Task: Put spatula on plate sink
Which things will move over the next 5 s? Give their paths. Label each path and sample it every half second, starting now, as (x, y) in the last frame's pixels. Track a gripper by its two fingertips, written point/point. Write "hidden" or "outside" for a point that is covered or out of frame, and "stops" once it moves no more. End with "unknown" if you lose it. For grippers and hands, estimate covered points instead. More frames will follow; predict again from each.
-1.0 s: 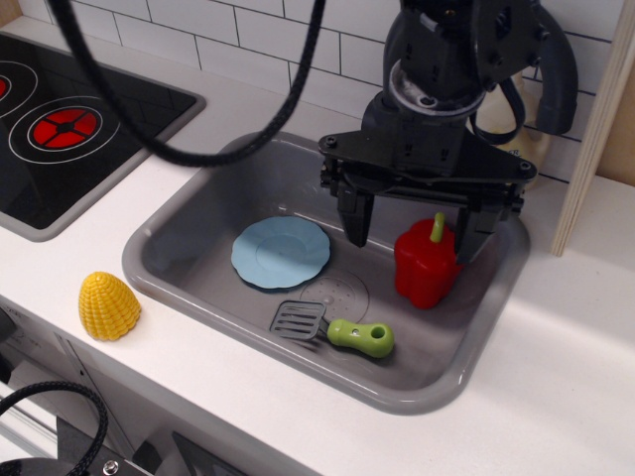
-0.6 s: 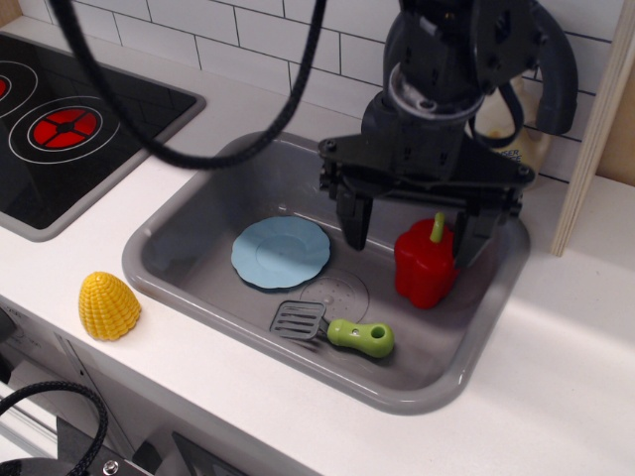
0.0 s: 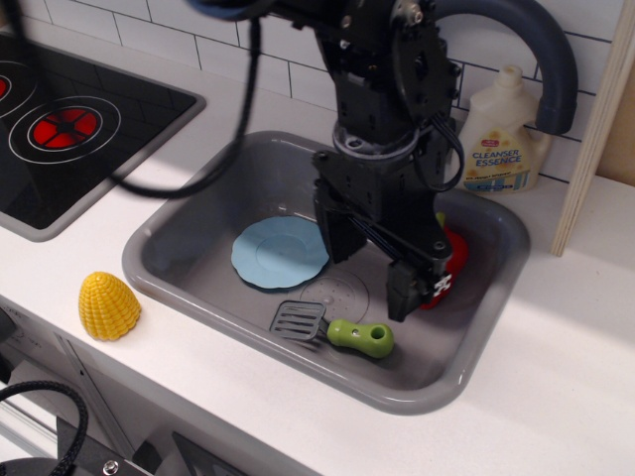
green-handled spatula: (332, 330) (332, 330) (332, 330) (332, 330) (332, 330) (334, 332) (324, 316) (305, 270) (285, 224) (259, 227) (260, 253)
black robot gripper: (338, 261)/(398, 318) (339, 276)/(376, 341) (320, 296)/(352, 361) (336, 307)/(360, 372) (337, 318)/(355, 371) (336, 330)/(346, 359) (325, 319)/(336, 348) (308, 269)/(323, 295) (291, 219)/(311, 242) (262, 221)/(286, 246) (250, 233)/(296, 269)

